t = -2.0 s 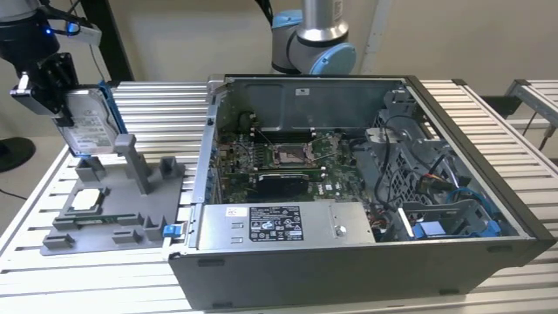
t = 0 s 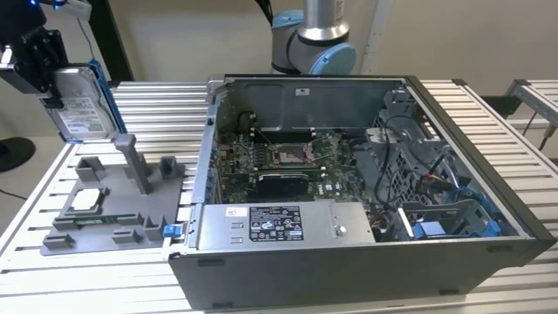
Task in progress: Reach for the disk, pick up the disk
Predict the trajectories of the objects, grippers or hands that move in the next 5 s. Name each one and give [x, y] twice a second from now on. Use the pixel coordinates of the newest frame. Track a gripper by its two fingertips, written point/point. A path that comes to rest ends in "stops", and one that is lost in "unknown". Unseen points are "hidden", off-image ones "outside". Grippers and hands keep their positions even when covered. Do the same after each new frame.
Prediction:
hard disk in blue caddy: [84, 103] [81, 98] [78, 93] [76, 87] [73, 82] [70, 77] [67, 72] [64, 66] [61, 59] [58, 53] [57, 50]
gripper: [62, 101]/[62, 101] [59, 96]/[59, 96] [56, 91]/[56, 91] [53, 87]/[53, 87] [50, 82]/[50, 82] [47, 77]/[47, 77] [44, 71]/[44, 71] [40, 65]/[40, 65] [36, 58]/[36, 58] [33, 53]/[33, 53] [29, 46]/[29, 46]

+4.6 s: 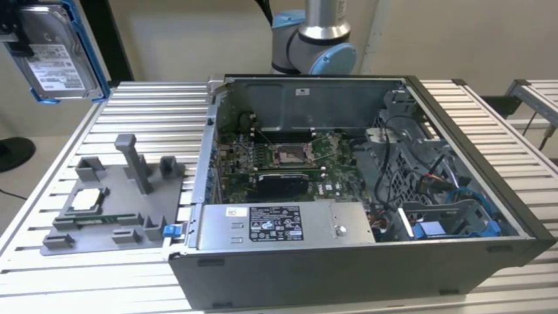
hard disk in blue caddy: [58, 51] [57, 49] [56, 47] [56, 45] [55, 42] [56, 42] [58, 42] [60, 42] [62, 42] [65, 42] [72, 42]
gripper: [32, 51]/[32, 51] [29, 45]/[29, 45] [27, 42]/[27, 42] [27, 42]/[27, 42] [28, 42]/[28, 42] [34, 42]/[34, 42] [38, 42]/[38, 42] [38, 42]/[38, 42] [38, 42]/[38, 42] [40, 42]/[40, 42] [48, 42]/[48, 42]

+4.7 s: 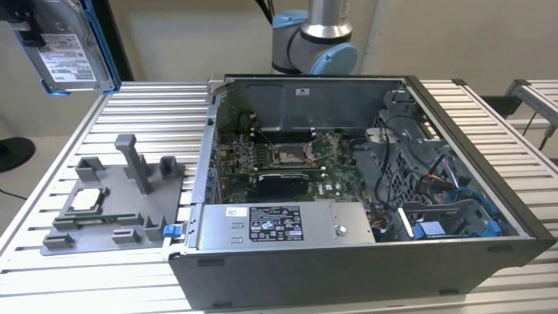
hard disk in blue caddy: [68, 42] [75, 42] [82, 42] [88, 42] [94, 42] [100, 42] [107, 42] [115, 42] [121, 42] [126, 42] [128, 42]
gripper: [43, 42]/[43, 42] [51, 42]/[51, 42] [58, 42]/[58, 42] [65, 42]/[65, 42] [71, 42]/[71, 42] [78, 41]/[78, 41] [86, 41]/[86, 41] [94, 41]/[94, 41] [100, 41]/[100, 41] [106, 41]/[106, 41] [108, 41]/[108, 41]

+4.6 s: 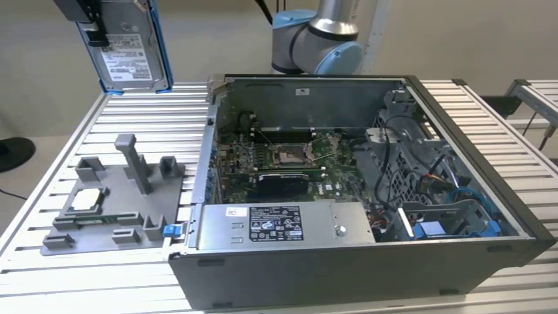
hard disk in blue caddy: [127, 42] [129, 42] [130, 42] [132, 42] [136, 41] [145, 41] [155, 41] [165, 40] [173, 40] [180, 40] [188, 40]
gripper: [107, 41]/[107, 41] [108, 41]/[108, 41] [108, 41]/[108, 41] [110, 41]/[110, 41] [116, 41]/[116, 41] [126, 40]/[126, 40] [135, 40]/[135, 40] [145, 40]/[145, 40] [155, 40]/[155, 40] [164, 39]/[164, 39] [171, 39]/[171, 39]

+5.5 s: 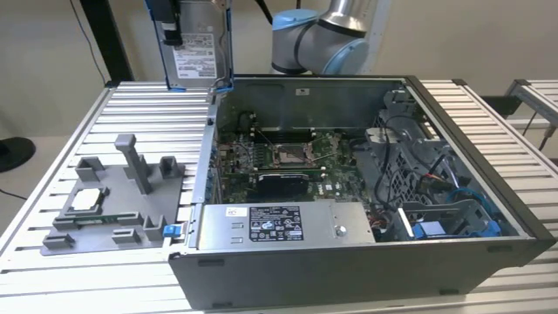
hard disk in blue caddy: [195, 40] [202, 40] [210, 40] [218, 39] [224, 39] [231, 39] [240, 39] [249, 38] [258, 38] [267, 38] [276, 38]
gripper: [179, 39]/[179, 39] [187, 39]/[187, 39] [194, 39]/[194, 39] [202, 39]/[202, 39] [209, 39]/[209, 39] [215, 38]/[215, 38] [223, 38]/[223, 38] [230, 38]/[230, 38] [239, 38]/[239, 38] [248, 38]/[248, 38] [258, 38]/[258, 38]

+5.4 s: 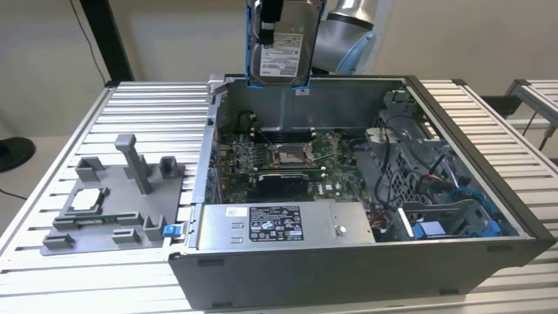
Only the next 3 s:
hard disk in blue caddy: [283, 38] [289, 37] [296, 37] [303, 37] [310, 37] [319, 37] [327, 37]
gripper: [264, 37]/[264, 37] [273, 37]/[273, 37] [281, 37]/[281, 37] [289, 37]/[289, 37] [296, 37]/[296, 37] [304, 37]/[304, 37] [312, 36]/[312, 36]

